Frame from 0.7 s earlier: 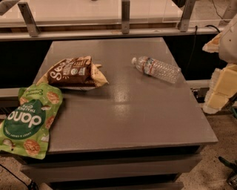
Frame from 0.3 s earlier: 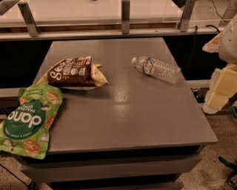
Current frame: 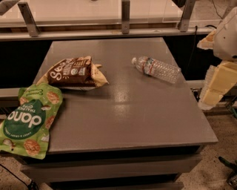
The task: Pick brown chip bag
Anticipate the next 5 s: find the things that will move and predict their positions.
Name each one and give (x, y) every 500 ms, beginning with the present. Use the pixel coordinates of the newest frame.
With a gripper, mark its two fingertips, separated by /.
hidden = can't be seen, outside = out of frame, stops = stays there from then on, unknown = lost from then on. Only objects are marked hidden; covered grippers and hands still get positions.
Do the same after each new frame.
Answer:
brown chip bag: (73, 74) (73, 74) (73, 74) (73, 74) (73, 74) (73, 74) (73, 74) (73, 74) (73, 74) (73, 74) (77, 70)
robot gripper with yellow fingers: (203, 107)/(198, 46) (176, 90)/(170, 33) (154, 82)/(147, 31) (134, 79)/(128, 33) (113, 76)/(109, 35) (105, 81)/(101, 40) (97, 86)/(94, 45) (91, 90)/(89, 50) (93, 91)/(92, 58) (96, 87)/(96, 70) (101, 76)/(101, 69)

